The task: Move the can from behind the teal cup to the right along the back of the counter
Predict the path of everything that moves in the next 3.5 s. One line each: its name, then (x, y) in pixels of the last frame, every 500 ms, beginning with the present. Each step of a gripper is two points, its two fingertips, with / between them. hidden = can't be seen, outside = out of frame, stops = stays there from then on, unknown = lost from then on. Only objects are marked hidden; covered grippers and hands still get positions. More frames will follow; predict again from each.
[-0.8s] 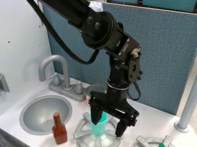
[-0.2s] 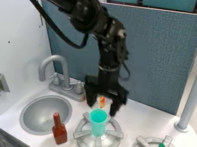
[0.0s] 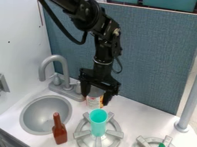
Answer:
labeled tin can: (95, 97) (95, 97) (95, 97) (95, 97) (96, 97) (104, 99) (133, 107) (136, 109)
black robot gripper: (85, 97)/(105, 106) (78, 88)/(95, 95) (76, 88)/(91, 94) (79, 90)/(93, 95) (82, 91)/(96, 96) (92, 93)/(106, 98) (122, 98)/(136, 102) (131, 102)/(146, 105)

